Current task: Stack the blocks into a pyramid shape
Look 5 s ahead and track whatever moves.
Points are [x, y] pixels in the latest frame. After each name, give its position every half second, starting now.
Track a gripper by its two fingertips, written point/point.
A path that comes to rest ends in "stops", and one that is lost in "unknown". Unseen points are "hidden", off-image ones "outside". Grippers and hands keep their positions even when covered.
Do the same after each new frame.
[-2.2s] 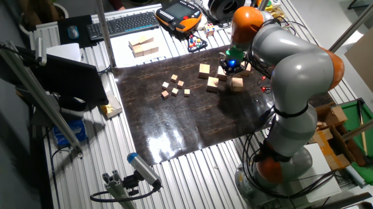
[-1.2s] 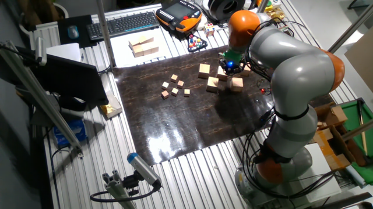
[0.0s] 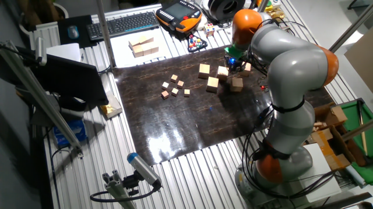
gripper: [229, 71]/[229, 71] [228, 71]/[228, 71] [228, 71]/[228, 71] [228, 70]/[229, 71] [231, 69]/[231, 69] [232, 67]/[232, 67] [230, 62]/[233, 69] [230, 58]/[233, 69] stops

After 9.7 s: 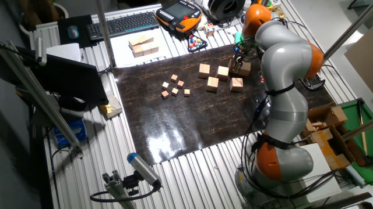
gripper: [233, 61]/[233, 69] [233, 62]/[233, 70] [234, 62]/[233, 70] [234, 62]/[234, 70] [234, 62]/[234, 70] [234, 62]/[234, 70] [234, 62]/[234, 71] [234, 59]/[234, 70] [233, 57]/[232, 68] [227, 60]/[225, 71] [225, 63]/[222, 74]

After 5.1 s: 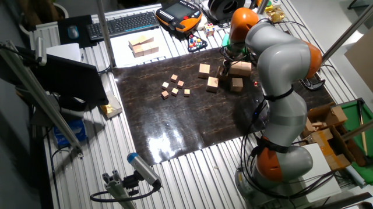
large wooden cube: [222, 73] [222, 73] [222, 73] [222, 72] [223, 70] [223, 67] stops

